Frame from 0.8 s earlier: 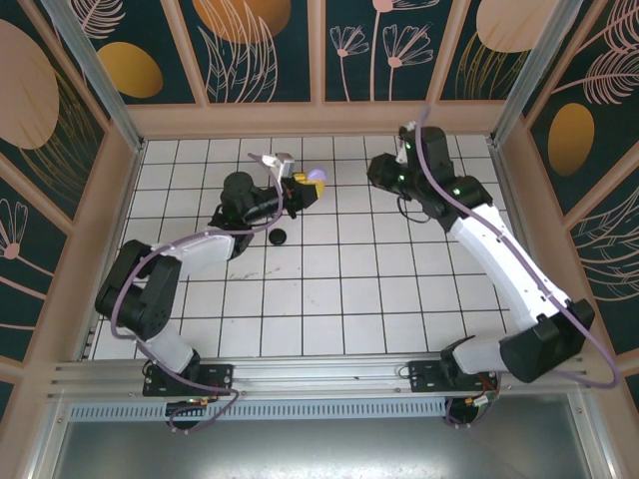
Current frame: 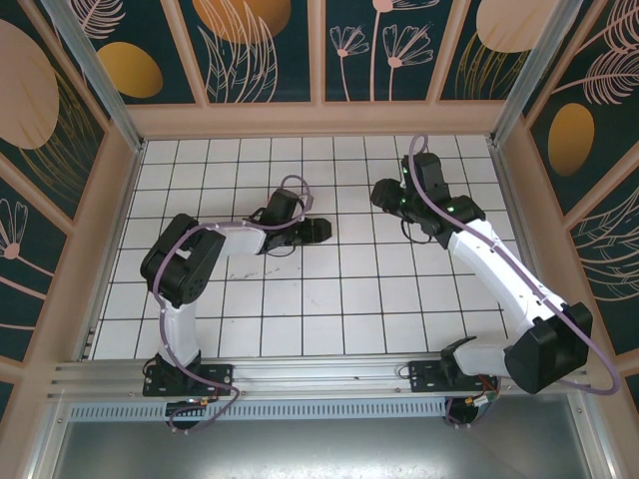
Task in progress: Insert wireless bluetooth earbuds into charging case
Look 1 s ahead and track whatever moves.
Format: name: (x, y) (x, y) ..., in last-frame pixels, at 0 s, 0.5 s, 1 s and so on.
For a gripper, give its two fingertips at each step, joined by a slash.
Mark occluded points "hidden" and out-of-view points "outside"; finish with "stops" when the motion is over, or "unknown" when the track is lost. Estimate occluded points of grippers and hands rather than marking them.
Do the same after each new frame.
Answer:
robot's left gripper: (314, 233)/(330, 230) (282, 199)/(314, 200) (189, 212)/(227, 213)
robot's right gripper: (377, 190)/(391, 194) (401, 174)/(437, 186) (447, 205)/(482, 219)

